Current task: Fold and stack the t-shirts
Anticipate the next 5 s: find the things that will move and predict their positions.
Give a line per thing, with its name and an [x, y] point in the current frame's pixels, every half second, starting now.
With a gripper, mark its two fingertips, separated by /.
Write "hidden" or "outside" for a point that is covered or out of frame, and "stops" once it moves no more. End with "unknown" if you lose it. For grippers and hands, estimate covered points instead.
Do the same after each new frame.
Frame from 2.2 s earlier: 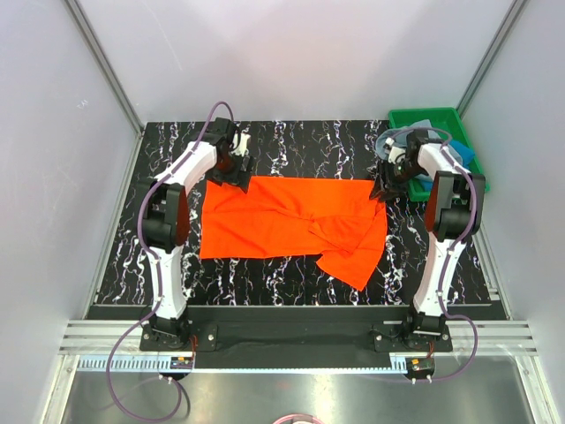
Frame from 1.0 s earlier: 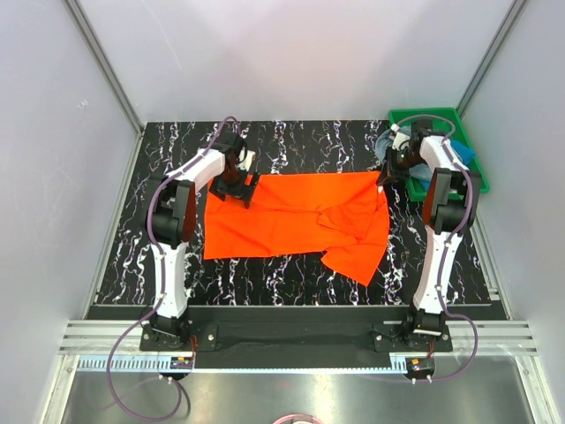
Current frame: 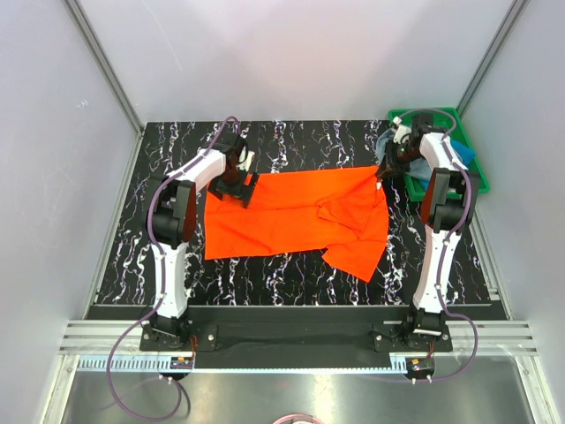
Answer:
orange t-shirt: [300, 217] [300, 217] [300, 217] [300, 217] [296, 214] [294, 204] stops
robot's left gripper: [222, 199]/[245, 206] [221, 178]/[247, 186] [221, 183]/[246, 188] [222, 182]/[247, 185] [214, 177]/[239, 179] [214, 160]/[238, 162] [211, 147]/[239, 153] [197, 218]/[223, 229] [194, 220]/[211, 234] [200, 227]/[216, 243] [201, 230]/[216, 245]
robot's right gripper: [377, 176]/[380, 177] [371, 161]/[383, 163] [333, 182]/[343, 183] [336, 184]/[346, 186] [330, 183]/[342, 184] [325, 174]/[338, 175] [334, 173]/[350, 167] [360, 234]/[366, 219] [369, 271]/[367, 257] [364, 264]/[363, 252] [360, 262]/[359, 251]

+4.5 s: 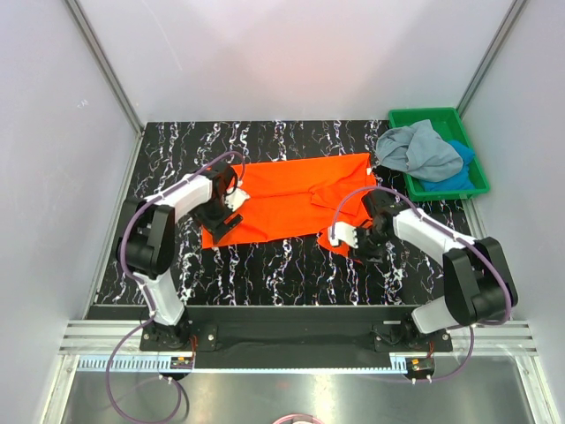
orange t-shirt: [294, 203] [294, 203] [294, 203] [294, 203] [291, 201] [290, 195] [288, 189] [287, 185] [287, 182] [285, 177] [284, 171]
robot's left gripper: [200, 227]/[216, 243] [202, 231]/[216, 245] [202, 239]/[215, 251] [206, 247]/[212, 251] [211, 242]/[211, 242] [209, 195]/[209, 195] [203, 193]/[203, 193] [202, 186]/[202, 186] [203, 182]/[203, 182] [203, 179]/[203, 179] [203, 177]/[203, 177]
robot's right gripper: [363, 263]/[362, 251] [360, 263]/[359, 252] [359, 264]/[358, 254] [357, 258]/[357, 258] [355, 235]/[355, 235] [351, 211]/[351, 211] [354, 187]/[354, 187] [351, 167]/[351, 167] [350, 160]/[350, 160] stops

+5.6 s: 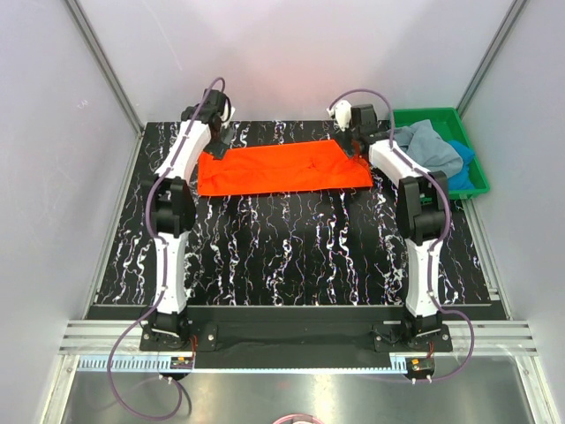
orange t-shirt: [284, 168] [285, 168] [283, 167] [280, 165] [279, 172] [278, 195] [276, 210] stops
robot's left gripper: [193, 147]/[214, 158] [229, 172]/[248, 180] [223, 182]/[243, 187] [210, 176]/[231, 182] [209, 185]/[230, 191] [211, 221]/[234, 228] [212, 207]/[237, 219] [199, 197]/[224, 206] [186, 190]/[211, 199] [185, 194]/[208, 202] [185, 217]/[208, 228]
robot's right gripper: [350, 148]/[365, 135] [325, 168]/[338, 161] [318, 181]/[330, 177] [320, 183]/[333, 181] [323, 192]/[337, 190] [339, 216]/[355, 217] [349, 202]/[367, 200] [345, 202]/[363, 204] [348, 209]/[366, 211] [347, 211]/[363, 213] [342, 183]/[358, 185]

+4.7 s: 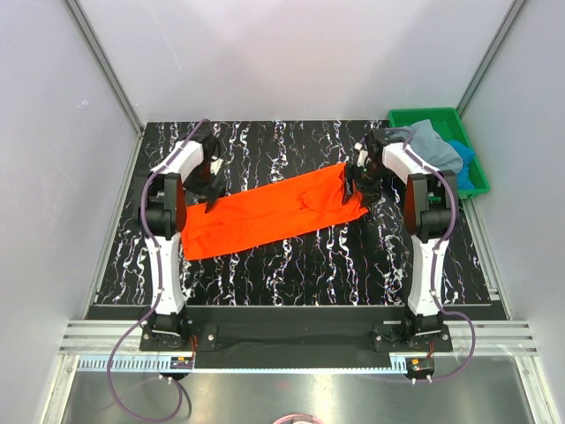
orange t-shirt: [274, 214] [275, 211] [277, 209] [277, 208] [277, 208] [278, 210] [281, 215] [289, 220] [296, 217] [299, 215] [301, 213]
robot's left gripper: [182, 203]/[206, 212] [198, 223]/[219, 238] [208, 217]/[228, 235] [214, 213]/[235, 229] [212, 226]/[233, 241] [209, 232]/[229, 246] [238, 239]/[253, 260] [262, 251]/[275, 274] [272, 245]/[285, 269] [278, 244]/[291, 266] [282, 242]/[295, 265]
robot's right gripper: [344, 204]/[360, 207] [340, 172]/[356, 174] [344, 154]/[361, 154] [332, 159]/[347, 163] [312, 187]/[324, 193] [315, 181]/[328, 187] [314, 172]/[328, 176] [312, 166]/[327, 169] [314, 163]/[330, 165] [332, 148]/[349, 150] [330, 169]/[346, 172]

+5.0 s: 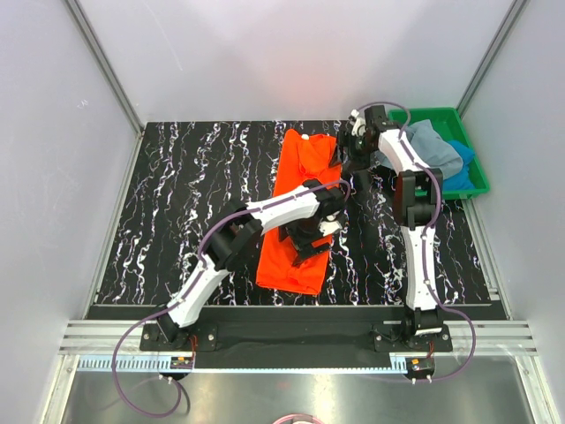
robot's left gripper: [282, 242]/[295, 265] [293, 247]/[304, 271] [299, 242]/[311, 267] [268, 218]/[285, 239] [277, 215]/[293, 236] [276, 207]/[293, 227] [245, 205]/[270, 222] [255, 254]/[278, 252] [258, 267]/[278, 259] [260, 272]/[279, 265] [265, 274]/[280, 268]
robot's right gripper: [330, 167]/[346, 171] [321, 166]/[336, 169] [308, 168]/[324, 169] [342, 160]/[359, 164] [344, 155]/[361, 160] [344, 175]/[360, 180] [345, 215]/[359, 225] [341, 243]/[350, 256] [328, 251]/[338, 264] [325, 258]/[335, 269] [323, 261]/[330, 268]

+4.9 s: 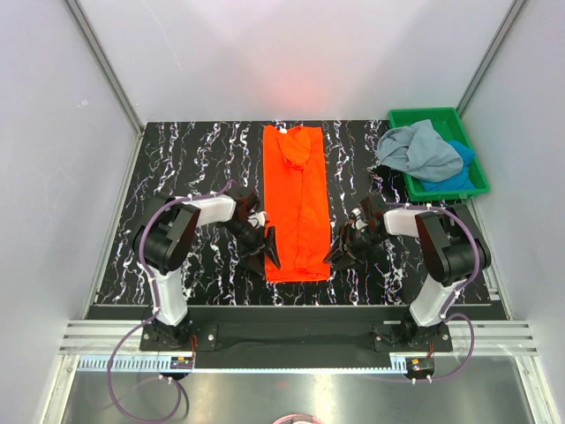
orange t-shirt: [297, 205] [297, 205] [297, 199] [297, 186] [298, 172] [298, 171] [298, 170] [298, 170] [298, 170] [298, 170] [292, 168]
robot's left gripper: [265, 274]/[280, 268] [272, 272]/[275, 271] [274, 269]/[274, 269] [277, 231]/[277, 231] [271, 194]/[271, 194] [273, 182]/[273, 182] [264, 177]/[274, 176] [258, 170]/[276, 167] [282, 195]/[299, 192] [280, 204]/[297, 199] [280, 204]/[298, 201]
robot's right gripper: [324, 262]/[332, 269] [322, 261]/[325, 264] [324, 264]/[324, 264] [321, 234]/[321, 234] [331, 186]/[331, 186] [326, 173]/[326, 173] [320, 167]/[328, 173] [320, 162]/[331, 169] [318, 163]/[328, 170] [309, 178]/[319, 185] [297, 160]/[305, 168]

